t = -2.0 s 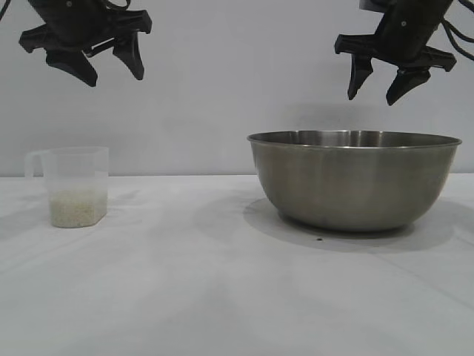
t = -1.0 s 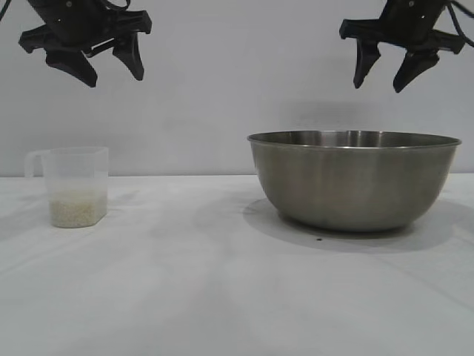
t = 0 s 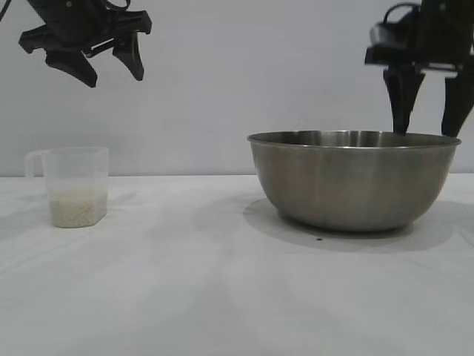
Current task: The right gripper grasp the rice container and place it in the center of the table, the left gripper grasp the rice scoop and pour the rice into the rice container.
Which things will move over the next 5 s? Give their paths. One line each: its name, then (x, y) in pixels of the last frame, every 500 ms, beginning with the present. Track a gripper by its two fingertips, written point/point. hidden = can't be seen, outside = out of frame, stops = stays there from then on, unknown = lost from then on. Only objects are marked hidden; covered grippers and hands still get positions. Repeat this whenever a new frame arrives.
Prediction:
stainless steel bowl: (354, 180) (342, 180) (320, 179) (264, 185) stops
right gripper: (400, 134)/(449, 138) (400, 160)/(437, 163) (397, 156)/(405, 158) (346, 161)/(354, 163) (320, 164)/(365, 171) (345, 105)/(394, 112) (377, 79)/(427, 81) outside outside outside outside

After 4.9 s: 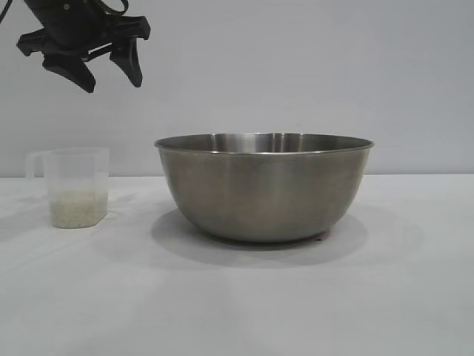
left gripper: (92, 92)/(139, 86) (91, 92)/(137, 87) (77, 81)/(125, 78) (43, 40)/(96, 37) (0, 0)/(40, 1) outside outside outside outside outside outside

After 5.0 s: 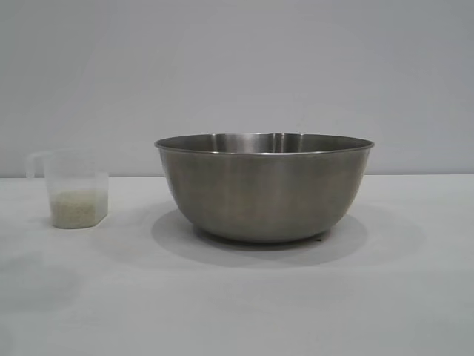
clear plastic measuring cup: (73, 187) (73, 187) (73, 187) (73, 187) (83, 187) (95, 186) (120, 165) (147, 110) (187, 64) (210, 64) (232, 63)
left gripper: outside (20, 170)/(18, 145) (29, 176)/(33, 156) (39, 181)/(49, 164) (57, 181)/(65, 171) (81, 172)/(83, 168) (112, 152)/(112, 150) (132, 100)/(133, 97) (163, 60)/(165, 56) (200, 44)/(203, 36) (236, 27)/(242, 17)

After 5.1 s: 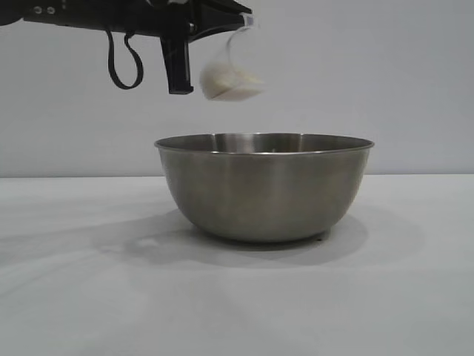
stainless steel bowl: (264, 186) (264, 186) (264, 186) (267, 186) (271, 187) stops
clear plastic measuring cup: (238, 63) (242, 89) (234, 117) (236, 116) (240, 109) (244, 102) (242, 90) (219, 46) (158, 35) (118, 60) (97, 100)
left gripper: (245, 23)/(251, 13) (253, 52)/(263, 44) (250, 83)/(263, 75) (251, 85)/(265, 77) (255, 78)/(269, 70) (258, 72)/(272, 64) (256, 60)/(268, 52) (228, 7)/(231, 1) (154, 13)/(156, 9) (121, 55)/(122, 52) (97, 90)/(98, 88)

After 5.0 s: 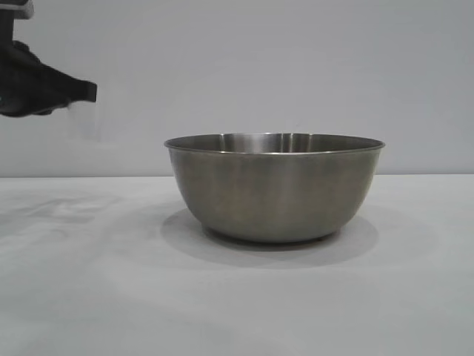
clear plastic measuring cup: (95, 103) (88, 173) (92, 182) (101, 187) stops
left gripper: (95, 93)/(96, 90) (81, 153)/(83, 150) (78, 163)/(82, 158) (70, 178)/(80, 167) (48, 174)/(52, 154) (32, 120)/(28, 88) (10, 67)/(0, 16) outside outside outside outside

